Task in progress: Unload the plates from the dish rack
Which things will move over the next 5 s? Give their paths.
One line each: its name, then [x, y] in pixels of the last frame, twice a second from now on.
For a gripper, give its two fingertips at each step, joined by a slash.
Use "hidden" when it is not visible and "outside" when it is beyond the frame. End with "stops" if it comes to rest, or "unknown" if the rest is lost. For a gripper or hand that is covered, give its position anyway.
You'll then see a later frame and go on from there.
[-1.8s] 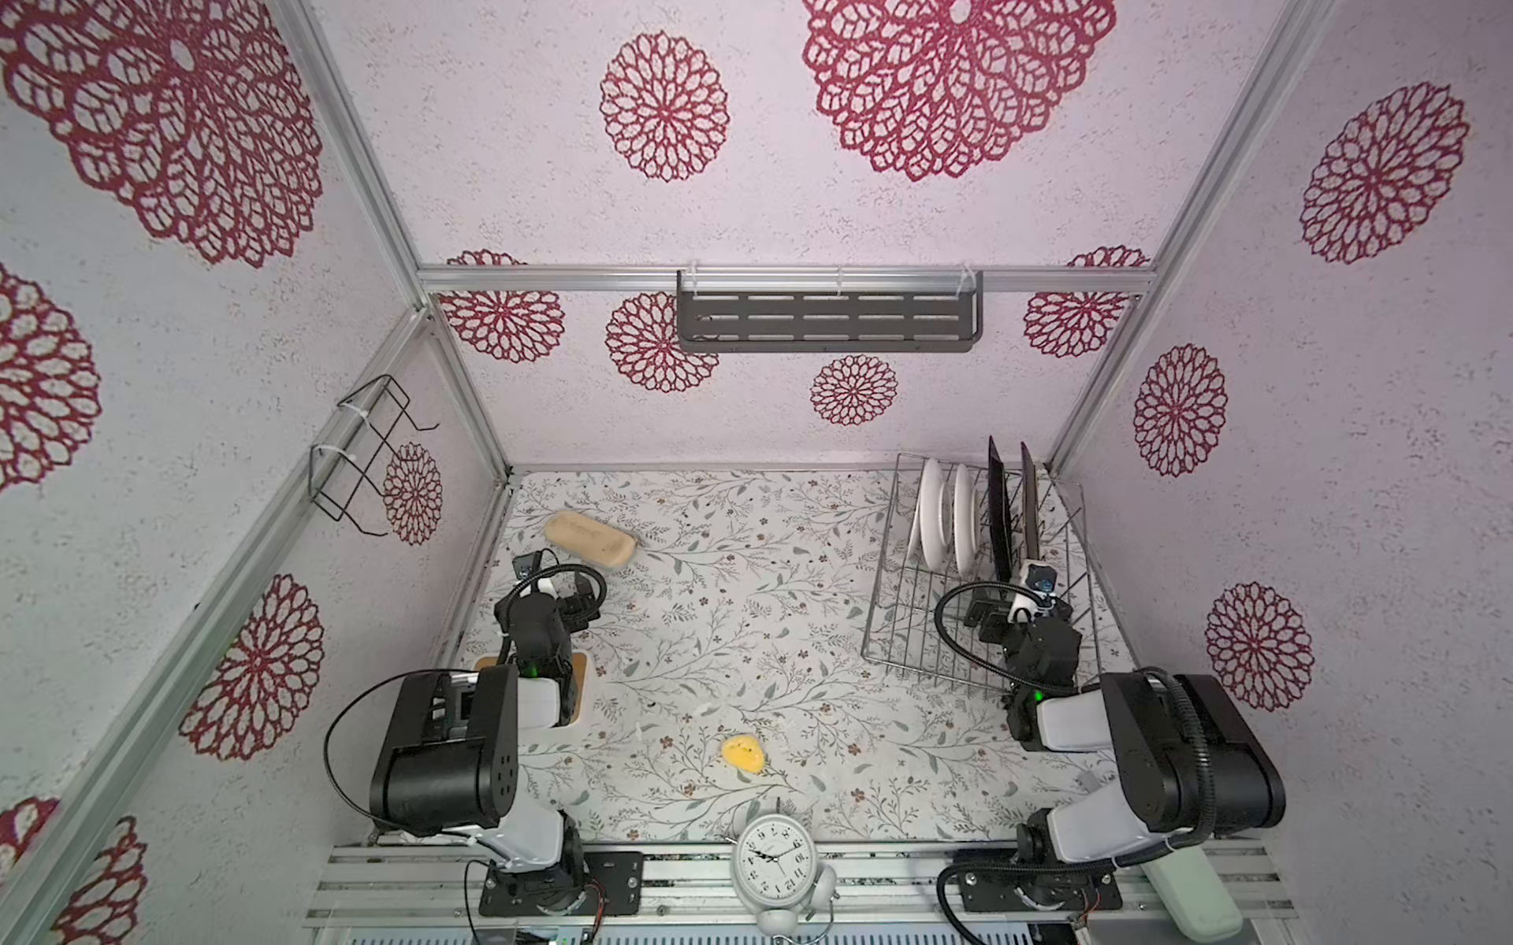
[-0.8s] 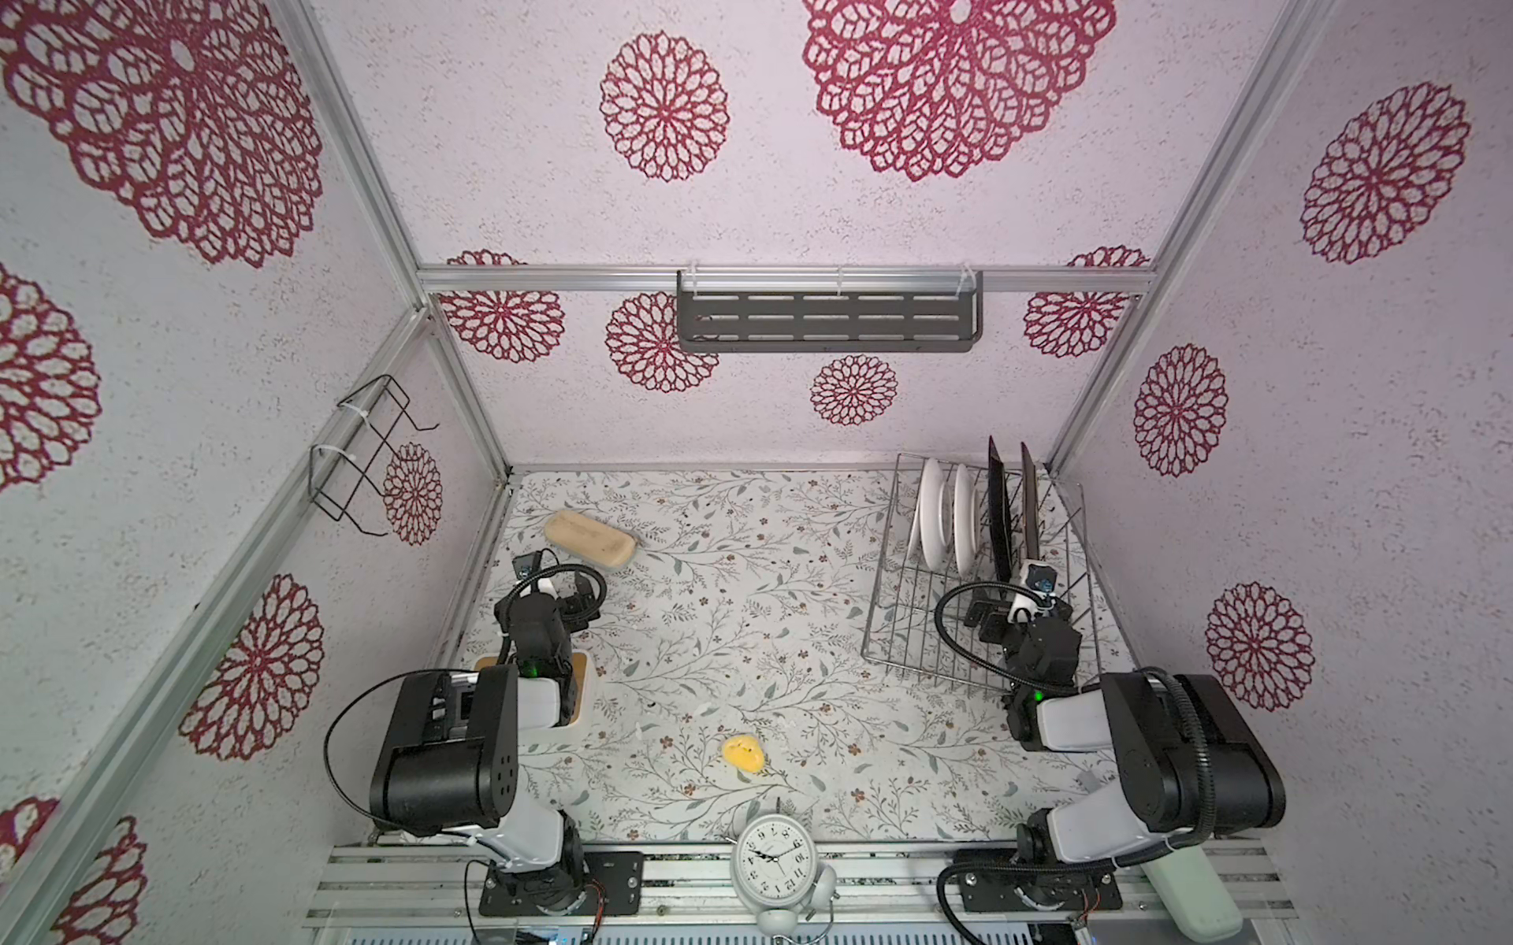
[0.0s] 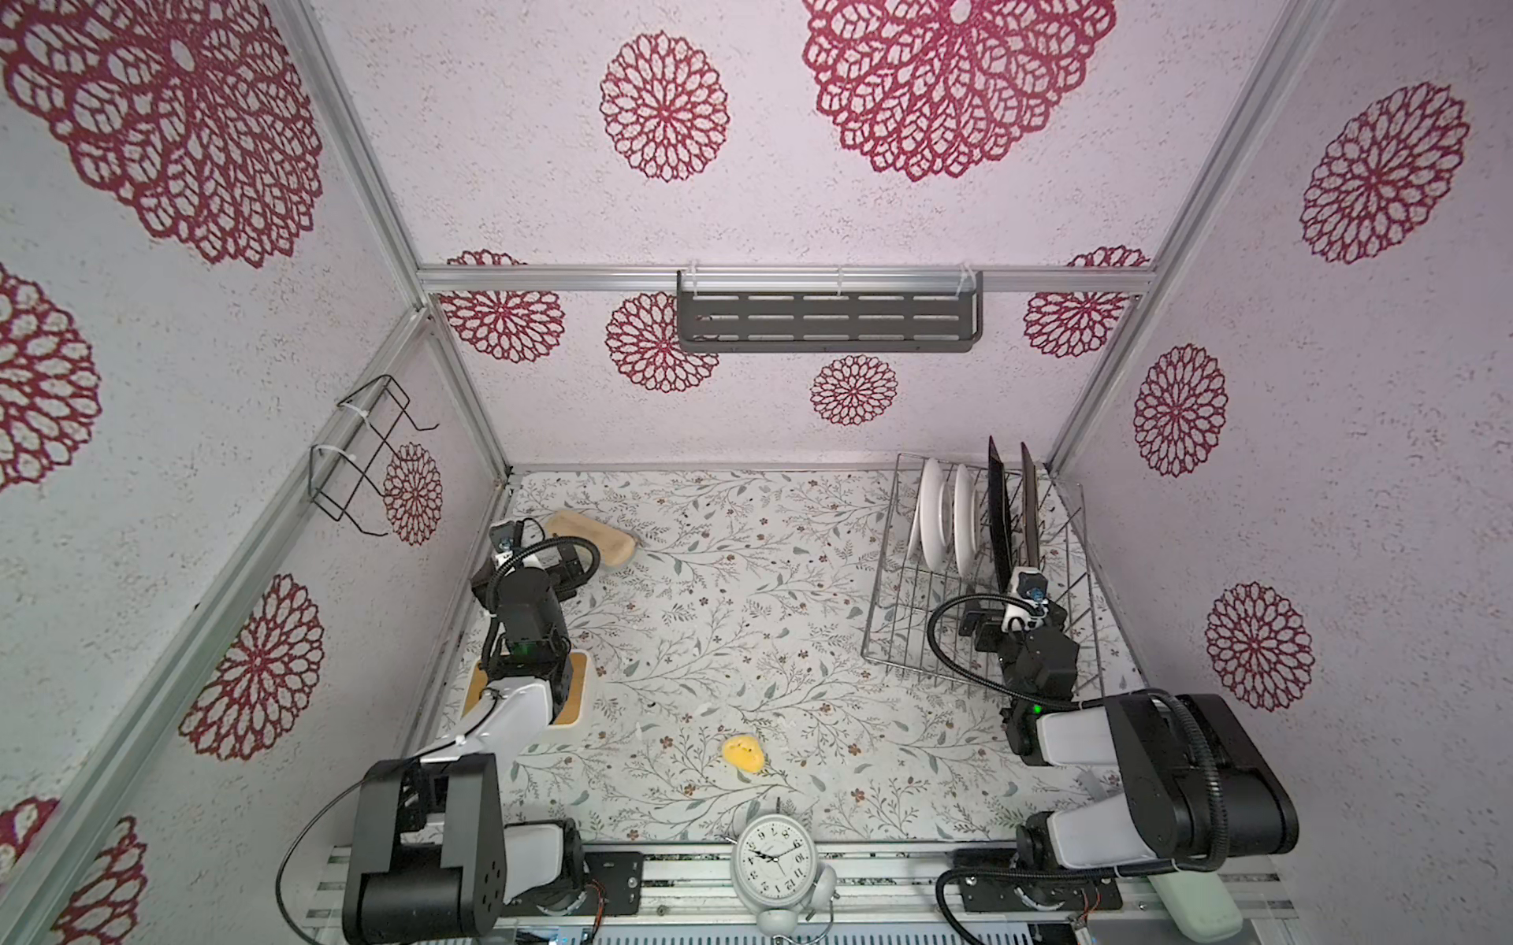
robot's left gripper: [494, 560]/[557, 538] [552, 557]/[617, 545] [616, 593]/[676, 580] [659, 605]/[716, 595] [677, 596]/[733, 586] [679, 592]/[735, 582] stops
robot's right gripper: [967, 589]/[1030, 592] [946, 580]/[1012, 578] [937, 534]/[1005, 545] [947, 536]/[1015, 545] [953, 521]/[1012, 522] [969, 510]/[1015, 509] [975, 514]/[1011, 513] [984, 514]/[1012, 513] stops

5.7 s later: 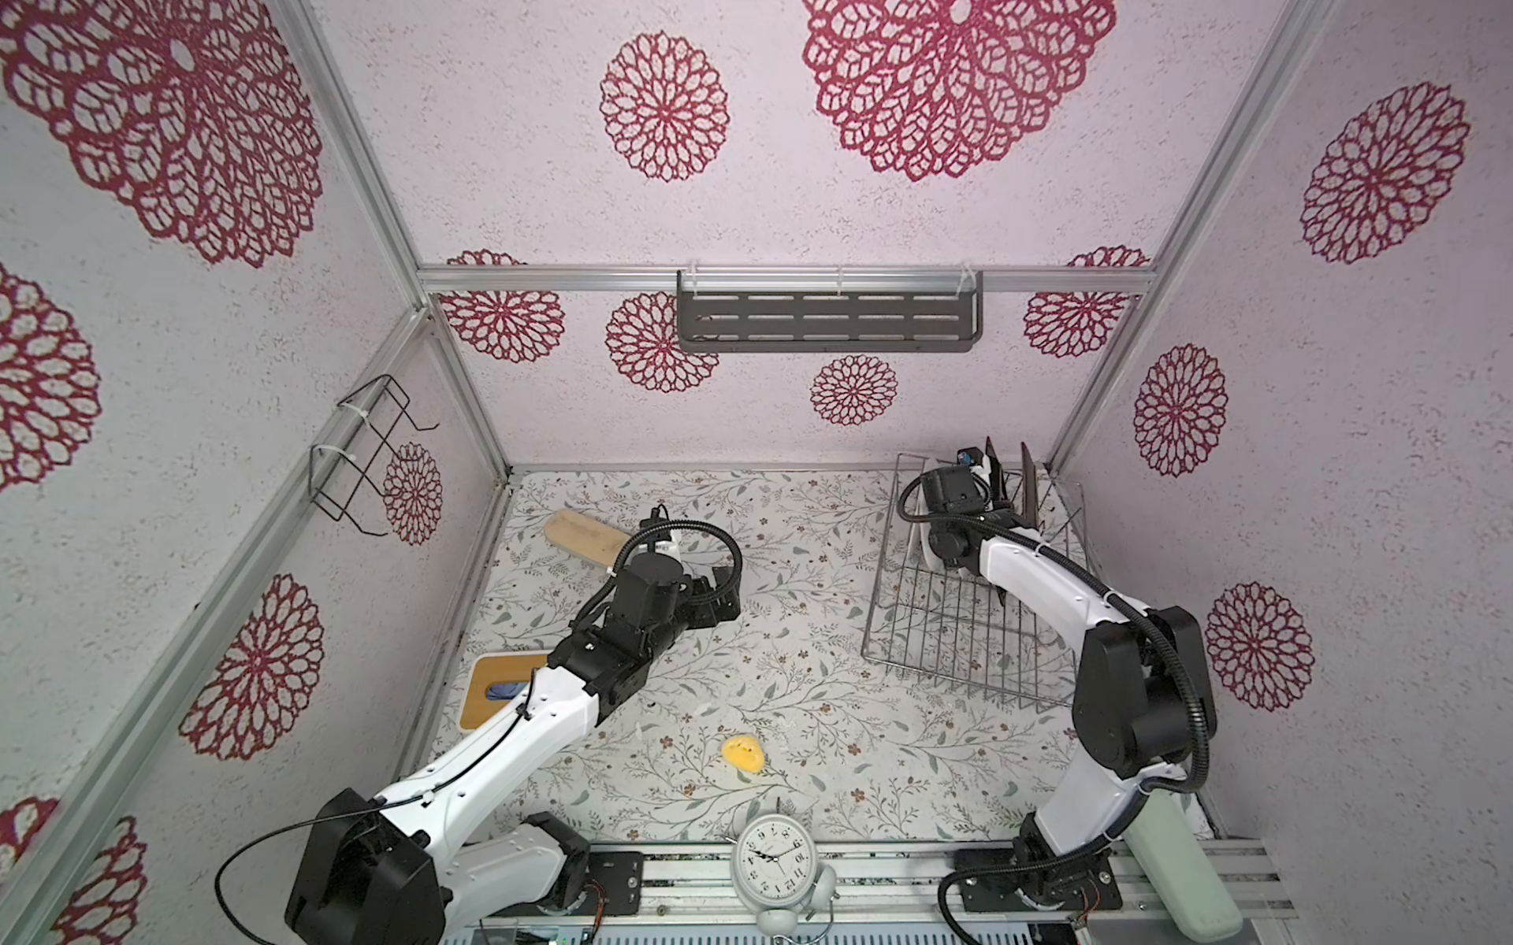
square floral plate: [998, 513] [998, 511] [998, 510] [995, 506] [995, 496] [993, 486] [985, 481] [981, 459] [972, 444] [948, 474] [877, 522]
robot's left gripper: [681, 581]/[739, 573] [683, 582]/[741, 574] [683, 583]/[742, 575] [684, 583]/[743, 576] [685, 583]/[743, 576] [685, 584]/[743, 576] [688, 585]/[746, 578] [689, 586]/[747, 579] [691, 583]/[748, 574] [710, 569]/[762, 557] [708, 568]/[747, 547]
robot's right gripper: [997, 519]/[1007, 518] [998, 518]/[1008, 517] [996, 514]/[1006, 512] [995, 507]/[1006, 505] [995, 498]/[1005, 496] [993, 486]/[1004, 484] [983, 482]/[993, 480] [978, 462]/[989, 459] [976, 450]/[989, 448] [984, 476]/[998, 476] [909, 534]/[919, 535]

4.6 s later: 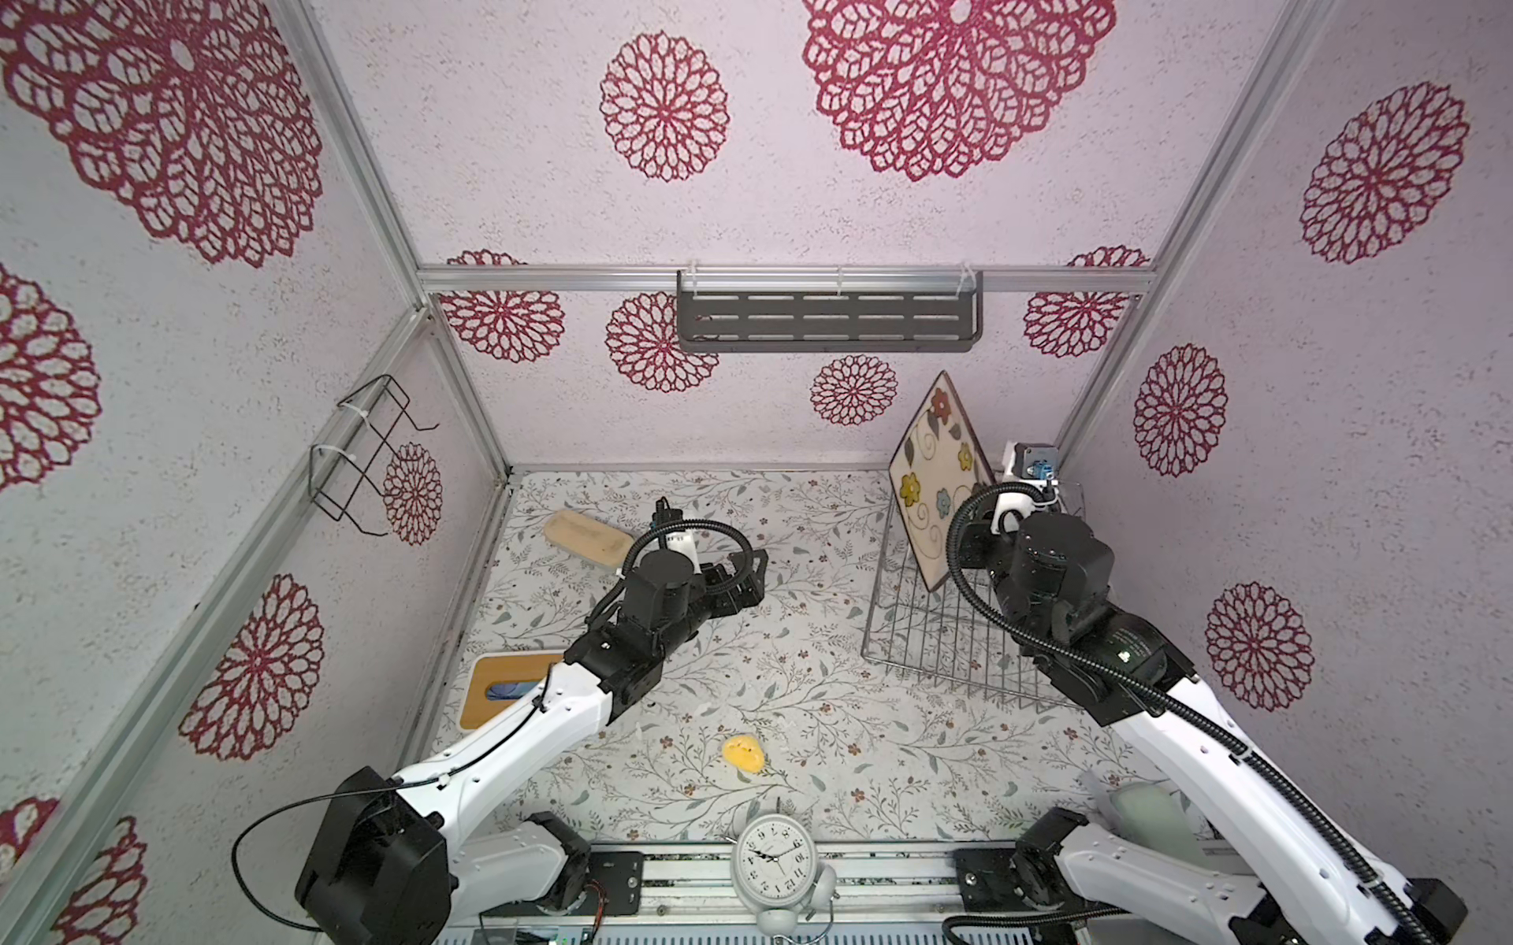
square floral plate: [943, 480] [861, 530] [819, 534] [799, 530] [784, 538] [779, 535] [774, 540] [758, 547] [731, 549] [720, 530] [714, 513]
robot's left gripper: [713, 567]/[764, 554] [705, 571]/[740, 548] [706, 581]/[729, 555] [726, 570]/[737, 552] [732, 563]/[736, 554] [735, 552]/[736, 550] [731, 554]/[731, 551] [715, 557]/[717, 555] [691, 564]/[693, 561] [685, 561]/[686, 557] [691, 540]/[691, 536]
robot's right gripper: [975, 487]/[988, 487] [896, 543]/[905, 544] [868, 535]/[873, 539] [854, 531]/[857, 536] [837, 539]/[840, 544] [836, 535]/[838, 539] [843, 521]/[848, 539] [862, 509]/[866, 533] [876, 507]/[881, 533] [879, 511]/[894, 539] [874, 504]/[897, 531]

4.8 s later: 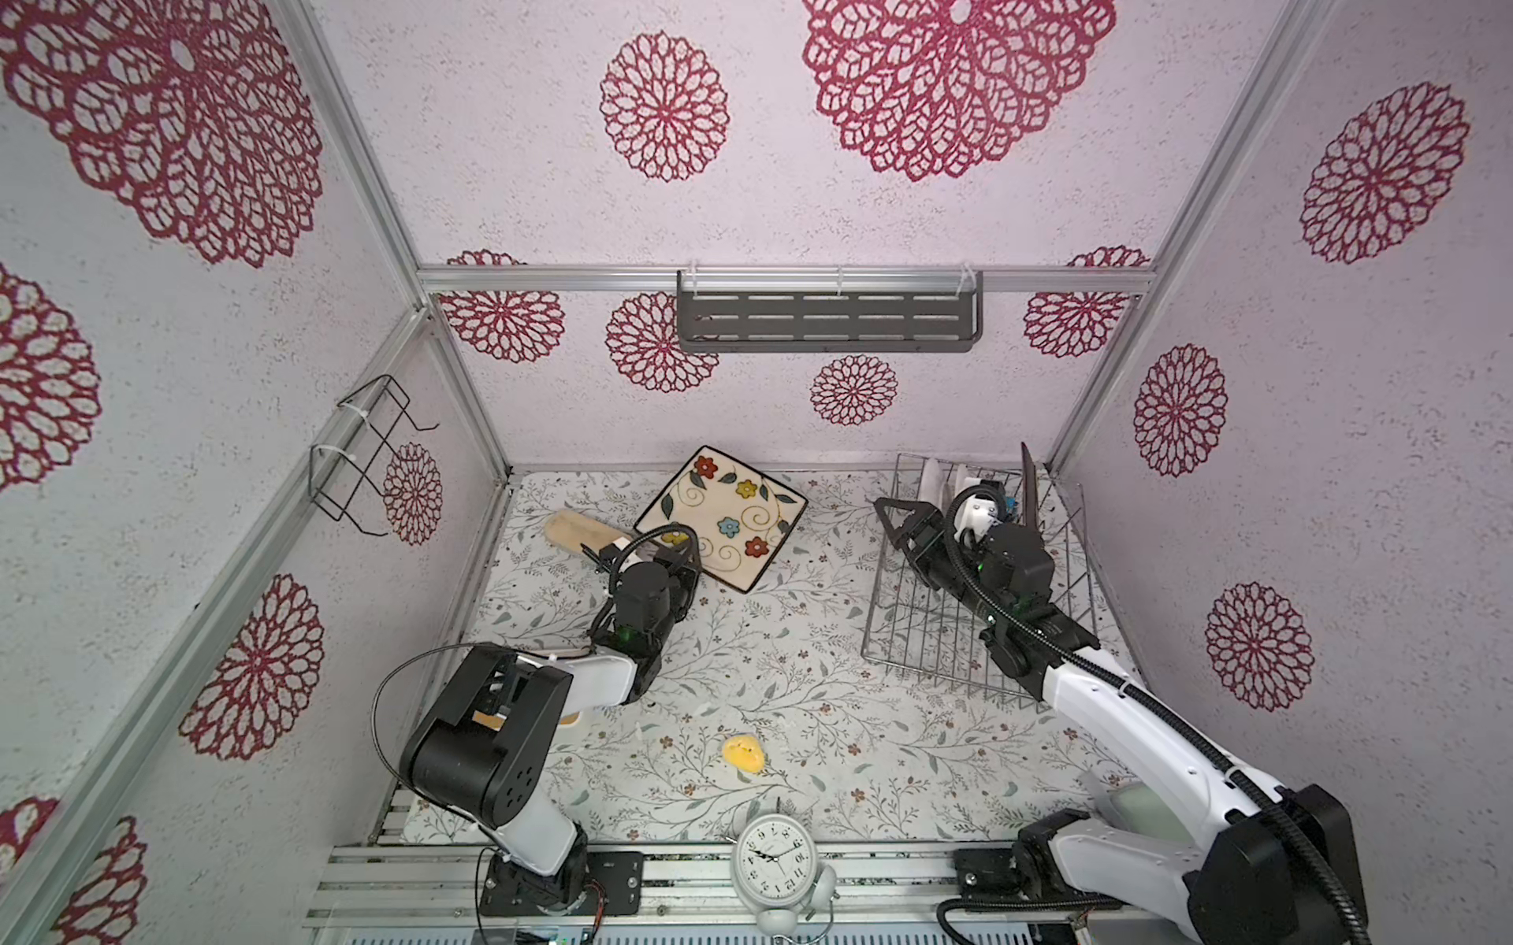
square floral plate: [719, 517] [711, 508] [719, 509] [721, 515] [724, 524] [726, 536] [728, 541] [732, 537] stops
robot's left gripper: [691, 544]/[692, 540] [694, 537]/[694, 533] [706, 540]/[705, 535] [710, 546]/[710, 542] [716, 553]/[716, 548] [716, 564]/[716, 559] [719, 567]/[718, 563] [722, 566]/[721, 557] [728, 568]/[723, 538] [734, 574]/[729, 532] [734, 586]/[729, 536]
robot's right gripper: [878, 502]/[897, 530] [869, 507]/[895, 533] [864, 512]/[895, 536] [862, 521]/[897, 544] [861, 533]/[898, 554] [861, 541]/[899, 561] [861, 542]/[900, 563] stops

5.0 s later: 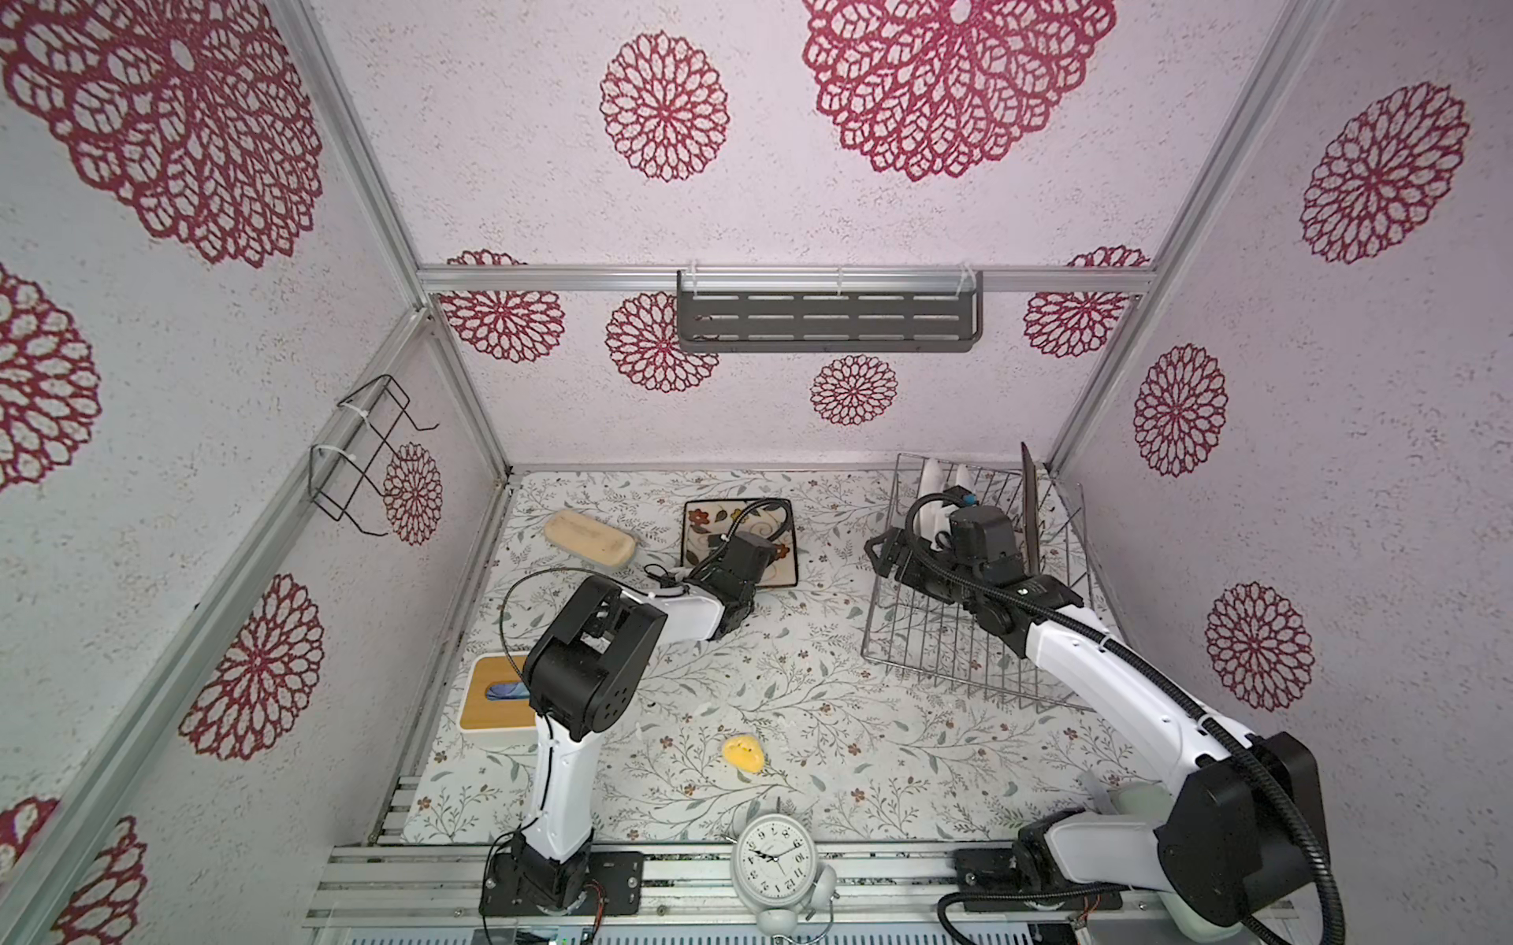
robot's left gripper: [734, 586]/[729, 536] [735, 588]/[731, 538] [737, 598]/[734, 547] [743, 592]/[748, 539] [735, 576]/[758, 528] [745, 569]/[778, 527] [758, 527]/[803, 495] [752, 536]/[797, 507] [758, 536]/[802, 507] [766, 543]/[808, 513] [771, 540]/[811, 508]
robot's right gripper: [868, 545]/[911, 565] [872, 542]/[916, 562] [883, 547]/[928, 567] [894, 557]/[941, 577] [913, 568]/[965, 588] [942, 589]/[1003, 604] [962, 578]/[1030, 591] [978, 561]/[1052, 569] [997, 548]/[1065, 552] [1006, 530]/[1061, 534] [1010, 523]/[1054, 526]

